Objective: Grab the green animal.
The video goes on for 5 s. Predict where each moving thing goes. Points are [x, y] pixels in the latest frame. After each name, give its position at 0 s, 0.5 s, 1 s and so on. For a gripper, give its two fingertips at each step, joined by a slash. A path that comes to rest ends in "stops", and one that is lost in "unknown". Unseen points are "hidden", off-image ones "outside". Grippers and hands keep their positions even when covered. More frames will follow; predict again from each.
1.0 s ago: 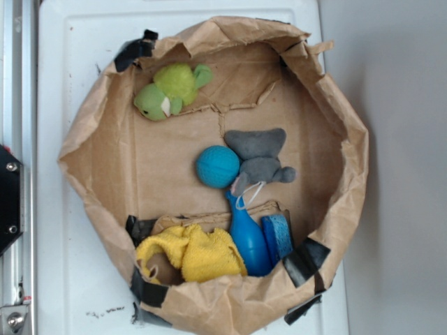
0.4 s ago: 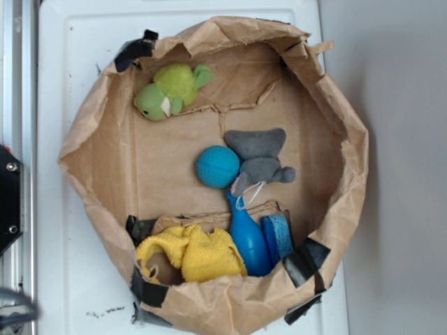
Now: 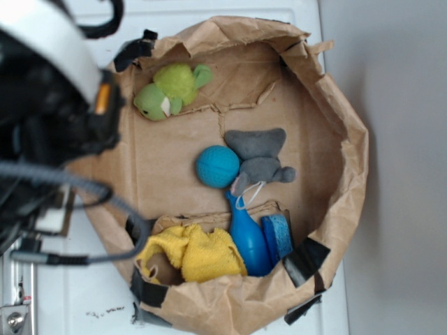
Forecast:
black robot gripper: [59, 185]/[70, 115] [77, 154]/[87, 87] [92, 148]/[96, 84] [129, 134]/[118, 75] [165, 121]/[139, 66] [197, 125]/[164, 72] [224, 141]/[191, 88] [241, 151]/[209, 99] [220, 140]/[188, 87] [198, 128]/[166, 76] [192, 121]/[164, 72]

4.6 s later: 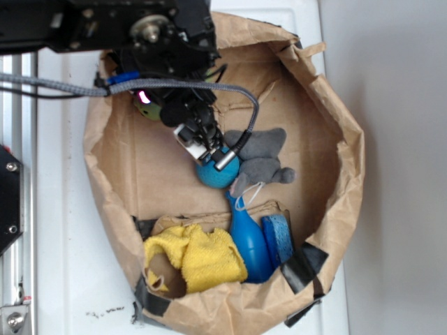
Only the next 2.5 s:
green plush animal: [171, 91] [173, 91] [174, 91] [182, 98] [199, 106] [218, 114]
blue textured ball: [217, 167] [217, 167] [217, 167] [217, 169] [213, 163] [208, 155]
black robot gripper: [193, 126]/[162, 73] [192, 119]/[164, 72] [190, 113]/[166, 70] [195, 113]/[178, 83] [209, 119]/[195, 91] [226, 126]/[212, 98]

